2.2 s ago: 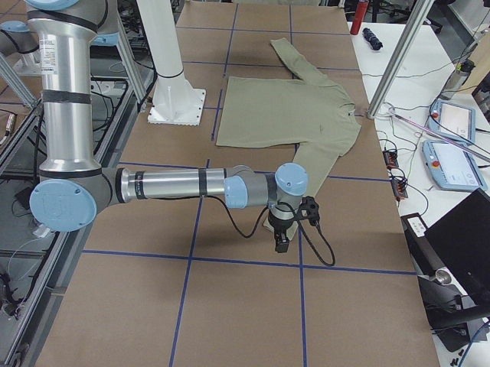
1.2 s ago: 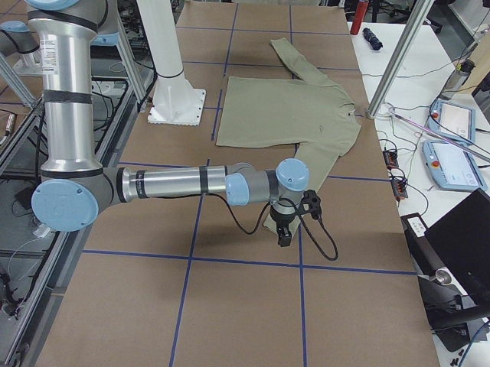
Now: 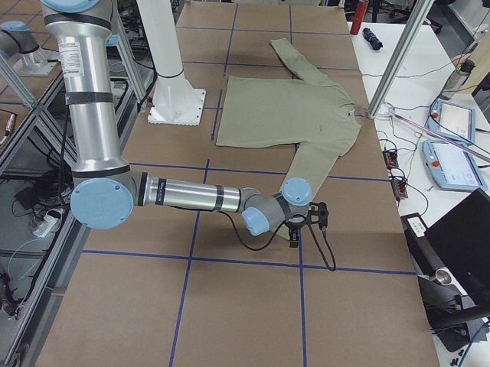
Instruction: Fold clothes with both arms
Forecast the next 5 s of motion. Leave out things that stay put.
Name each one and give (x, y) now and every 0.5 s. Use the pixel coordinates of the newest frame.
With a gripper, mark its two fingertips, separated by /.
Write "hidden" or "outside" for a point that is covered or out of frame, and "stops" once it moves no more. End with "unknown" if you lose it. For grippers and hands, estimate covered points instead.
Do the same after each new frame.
olive green long-sleeve shirt: (292, 122) (292, 122) (292, 122) (292, 122) (292, 122) (292, 122) (292, 120) (292, 118) (290, 114) (289, 111) (289, 110)
robot's right gripper: (293, 221)/(293, 243) (294, 220)/(294, 239) (291, 224)/(290, 243) (290, 228)/(288, 245) (289, 232)/(288, 244) (289, 235)/(289, 237) (294, 203)/(294, 204) (292, 139)/(292, 140) (296, 88)/(296, 89) (293, 73)/(293, 73) (291, 69)/(291, 70)

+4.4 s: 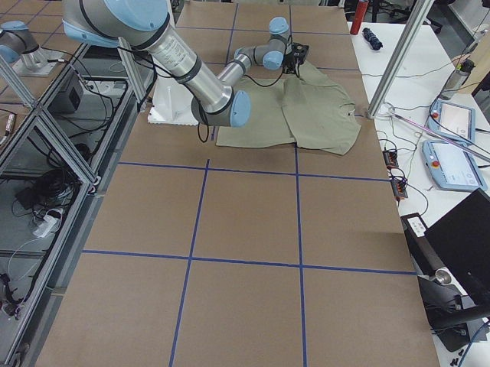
robot's left gripper: outside/(281, 4) (285, 1)/(282, 5) (284, 4)/(280, 8) (282, 14)/(279, 18) (282, 27)/(281, 31) (284, 33)/(283, 37) (284, 36)/(283, 40) (283, 38)/(282, 41) stops
robot's right gripper: (294, 74)/(294, 74) (291, 70)/(291, 70) (292, 66)/(292, 68) (294, 55)/(289, 68) (290, 60)/(284, 74) (285, 69)/(280, 85) (285, 71)/(279, 86) (285, 72)/(279, 87) stops

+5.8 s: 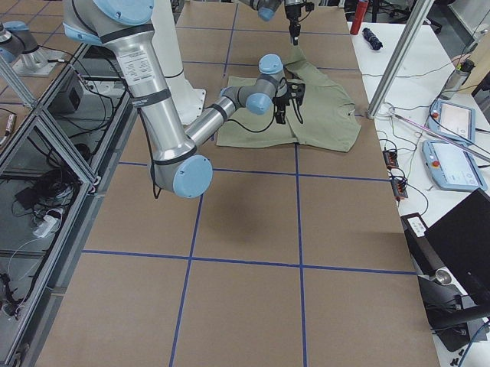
robot's left gripper: (295, 47)/(295, 47) (300, 84)/(300, 84) (299, 114)/(299, 114) (294, 125)/(297, 126) (290, 123)/(296, 123) (287, 100)/(291, 100) (278, 76)/(279, 77) (276, 74)/(278, 76) (276, 74)/(278, 76) (276, 74)/(278, 76) (272, 74)/(275, 75)
robot's right gripper: (287, 106)/(284, 123) (285, 128)/(282, 146) (281, 138)/(278, 157) (280, 141)/(277, 160) (281, 140)/(277, 159) (273, 129)/(266, 147) (241, 125)/(232, 139) (224, 132)/(214, 145) (222, 137)/(214, 148) (220, 142)/(217, 145) (219, 138)/(218, 138)

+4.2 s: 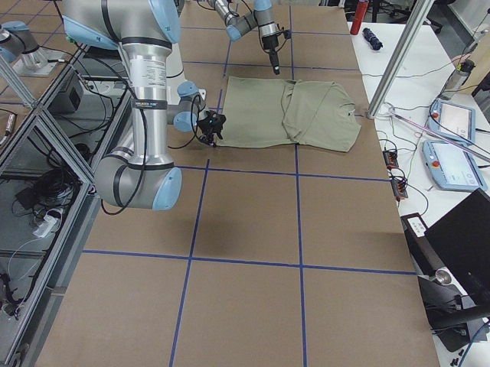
olive green long-sleeve shirt: (288, 114) (288, 114) (288, 114) (288, 114) (288, 114) (288, 114) (288, 114) (288, 113) (286, 112) (277, 110) (274, 108)
robot's left gripper: (276, 74)/(278, 76) (276, 74)/(278, 76) (266, 73)/(269, 75) (243, 74)/(246, 77) (232, 74)/(236, 79) (230, 75)/(233, 79) (229, 76)/(232, 81) (229, 78)/(231, 81) (229, 77)/(229, 77) (216, 69)/(216, 69) (213, 61)/(214, 61)
robot's right gripper: (221, 139)/(215, 147) (219, 142)/(218, 143) (219, 136)/(218, 137) (218, 136)/(218, 136) (218, 136)/(217, 136) (218, 136)/(217, 137) (218, 137)/(217, 137) (218, 136)/(218, 137) (218, 136)/(218, 136) (210, 130)/(210, 131) (209, 124)/(209, 125)

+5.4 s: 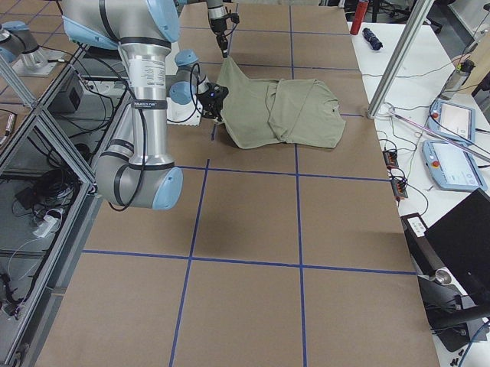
olive green long-sleeve shirt: (279, 109) (290, 112) (296, 113) (301, 113) stops
robot's left gripper: (226, 59)/(226, 59) (260, 63)/(260, 63) (293, 65)/(293, 65) (309, 70)/(310, 70) (318, 71)/(318, 71) stops
robot's right gripper: (221, 121)/(221, 121) (255, 121)/(255, 122) (297, 131)/(297, 131) (315, 139)/(315, 139) (328, 141)/(327, 141) (331, 141)/(330, 142) (332, 133)/(330, 137) (303, 134)/(299, 140) (285, 139)/(278, 146) (282, 140)/(273, 148) (280, 143)/(275, 148)

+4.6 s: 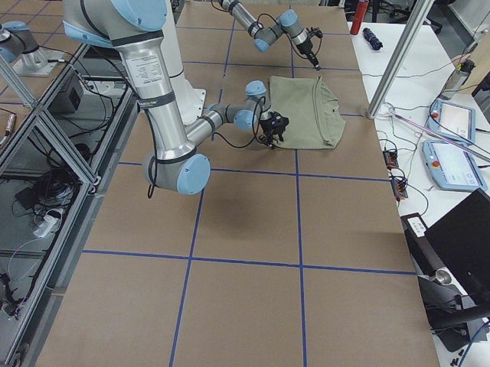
olive green long-sleeve shirt: (305, 113) (305, 113) (304, 114) (285, 120) (267, 126) (254, 130) (246, 131) (246, 131) (246, 131) (247, 130) (249, 128)
robot's left gripper: (317, 69)/(319, 71) (317, 69)/(319, 71) (317, 70)/(319, 72) (311, 68)/(313, 70) (282, 70)/(284, 71) (253, 72)/(257, 72) (247, 78)/(252, 81) (251, 85)/(256, 88) (255, 89)/(259, 92) (256, 91)/(258, 92) (268, 81)/(268, 81)
robot's right gripper: (282, 141)/(273, 148) (280, 143)/(276, 147) (277, 140)/(277, 140) (255, 135)/(254, 136) (218, 135)/(218, 136) (197, 130)/(196, 130) (200, 126)/(192, 132) (218, 119)/(204, 130) (224, 118)/(209, 129) (224, 118)/(210, 129) (226, 114)/(212, 125)

